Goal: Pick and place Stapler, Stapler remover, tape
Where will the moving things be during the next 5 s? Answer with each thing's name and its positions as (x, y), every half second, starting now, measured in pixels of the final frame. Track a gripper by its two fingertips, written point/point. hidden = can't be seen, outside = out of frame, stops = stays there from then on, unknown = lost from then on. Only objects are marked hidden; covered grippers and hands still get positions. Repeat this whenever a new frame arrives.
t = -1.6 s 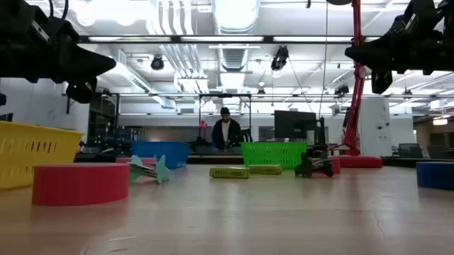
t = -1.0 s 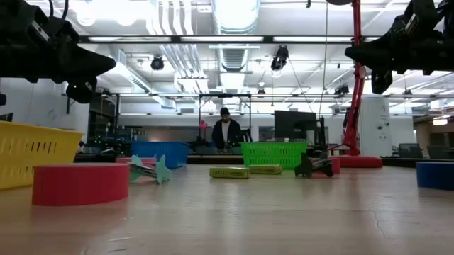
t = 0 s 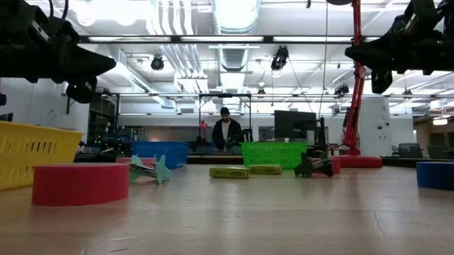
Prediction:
red tape roll: (324, 166) (324, 166) (324, 166) (324, 166) (324, 166) (321, 162) (302, 140) (275, 114) (289, 133) hidden hidden
robot's right gripper: (345, 52)/(345, 52) (348, 32)/(348, 32) (332, 57)/(332, 57) (327, 115)/(333, 121) (319, 143)/(335, 148) (325, 164)/(336, 166) (304, 141)/(306, 142) (282, 115)/(284, 116) (291, 136)/(293, 137) (284, 140)/(291, 141) (291, 116)/(297, 121)

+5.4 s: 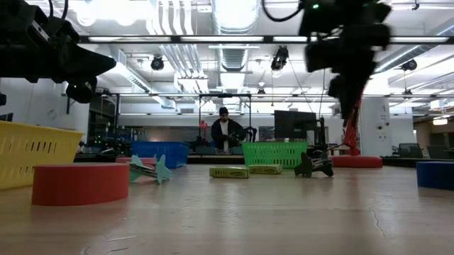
blue tape roll: (444, 176) (444, 176) (444, 176) (443, 173) (421, 152) (328, 102) (275, 103) (287, 135) (285, 137) hidden hidden
robot's right gripper: (348, 112)/(344, 119) (437, 119)/(416, 129) (446, 161)/(422, 163) outside/(442, 184) (428, 165)/(425, 166) (326, 110)/(326, 112) (277, 107)/(280, 109) (289, 137)/(292, 138) (287, 138)/(289, 138) (284, 135)/(291, 136) (268, 110)/(277, 115)

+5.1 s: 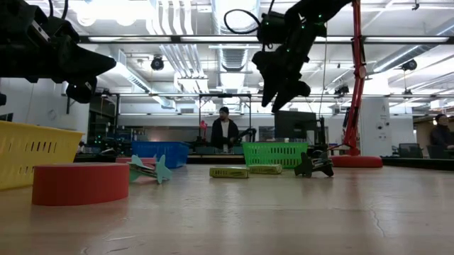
pinkish-red tape roll: (136, 166) (136, 166) (136, 166) (136, 166) (136, 166) (136, 166) (136, 166) (135, 166) (157, 133) (224, 93) (251, 120)
robot's left gripper: (112, 69)/(111, 67) (115, 47)/(113, 44) (112, 24)/(110, 21) (115, 36)/(114, 34) (120, 88)/(122, 79) (123, 115)/(135, 96) (139, 133)/(150, 123) (128, 164)/(137, 161) (161, 136)/(162, 134) (222, 95)/(224, 92) (250, 119)/(253, 118)
robot's right gripper: (264, 106)/(273, 111) (255, 101)/(263, 107) (257, 99)/(264, 106) (305, 102)/(308, 111) (307, 117)/(310, 125) (284, 106)/(288, 113) (267, 97)/(270, 103) (262, 93)/(265, 98) (262, 85)/(263, 88) (262, 45)/(264, 47) (266, 42)/(268, 45)

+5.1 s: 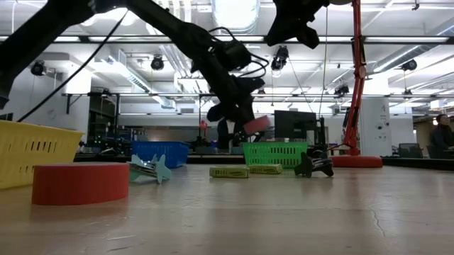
pinkish-red tape roll: (257, 125) (260, 136) hidden hidden hidden hidden hidden hidden hidden hidden hidden
red tape roll: (81, 184) (81, 184) (81, 184) (81, 184) (81, 184) (80, 184) (89, 175) (158, 139) (240, 106) (248, 112) (258, 118)
robot's left gripper: (252, 123)/(255, 121) (251, 129)/(256, 126) (240, 118)/(247, 111) (215, 100)/(216, 90) (163, 103)/(152, 86) (128, 125)/(111, 110) (127, 163)/(107, 155) (174, 122)/(173, 120) (243, 91)/(245, 90) (241, 97)/(244, 96) (249, 114)/(253, 111)
robot's right gripper: (267, 42)/(268, 45) (268, 44)/(269, 46) (268, 45)/(270, 47) (266, 48)/(267, 50) (264, 42)/(265, 44) (269, 27)/(270, 30) (269, 30)/(270, 32) (270, 28)/(271, 30) (272, 22)/(273, 24) (272, 23)/(273, 26) (272, 26)/(273, 28)

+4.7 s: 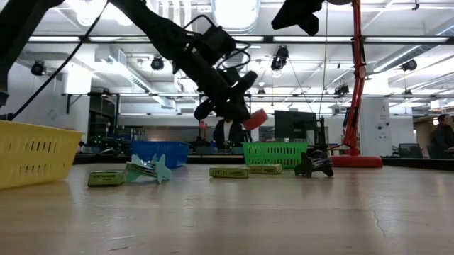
red tape roll: (255, 120) (260, 117) (267, 144) hidden hidden hidden hidden hidden hidden hidden hidden
yellow staple box: (265, 169) (265, 169) (265, 169) (265, 169) (265, 169) (265, 169) (265, 169) (265, 169) (257, 148) (192, 122) (113, 97)
robot's left gripper: (247, 114)/(250, 112) (251, 113)/(254, 110) (245, 116)/(255, 109) (259, 99)/(269, 85) (270, 97)/(275, 86) (269, 123)/(271, 118) (267, 152)/(267, 155) (267, 161)/(267, 162) (260, 145)/(262, 143) (225, 102)/(227, 95) (137, 92)/(138, 80)
robot's right gripper: (272, 26)/(273, 28) (273, 27)/(273, 29) (273, 28)/(273, 30) (273, 29)/(273, 31) (272, 31)/(273, 33) (272, 33)/(273, 35) (272, 34)/(273, 36) (272, 35)/(273, 37) (273, 37)/(274, 39) (273, 37)/(273, 39) (269, 35)/(270, 37)

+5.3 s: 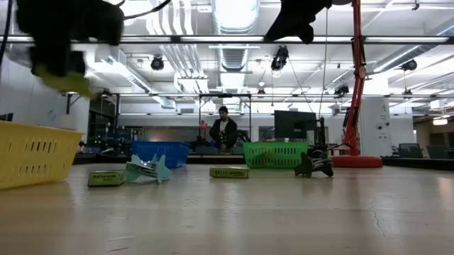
yellow staple box: (229, 172) (229, 172) (229, 172) (229, 172) (229, 172) (229, 172) (229, 172) (229, 172) (229, 172) (220, 161) (204, 147)
robot's left gripper: (67, 78)/(65, 63) (8, 119)/(2, 107) (16, 128)/(10, 108) (93, 82)/(100, 56) (210, 39)/(219, 18) (241, 82)/(250, 69) (243, 127)/(248, 120) (239, 148)/(240, 145) (235, 161)/(235, 163) (230, 160)/(231, 162) (181, 120)/(181, 116)

